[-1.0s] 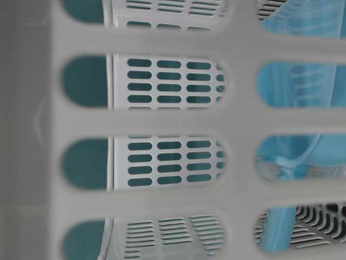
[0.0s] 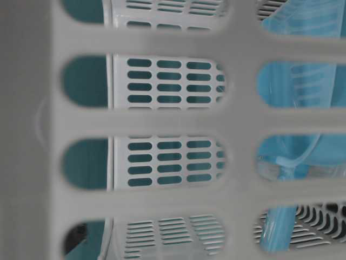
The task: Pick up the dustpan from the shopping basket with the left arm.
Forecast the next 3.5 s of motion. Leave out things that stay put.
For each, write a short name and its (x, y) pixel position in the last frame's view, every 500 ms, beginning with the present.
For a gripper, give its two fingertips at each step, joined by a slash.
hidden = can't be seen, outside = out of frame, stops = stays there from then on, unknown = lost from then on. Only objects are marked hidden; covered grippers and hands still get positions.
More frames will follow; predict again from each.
blue plastic dustpan: (307, 93) (307, 93) (307, 93) (309, 94) (280, 88) (112, 72) hidden hidden
black robot gripper: (54, 203)/(86, 229) (169, 178)/(169, 213) (241, 183)/(272, 212) (281, 192)/(321, 213) (250, 195)/(288, 215) (124, 179)/(146, 190) outside outside

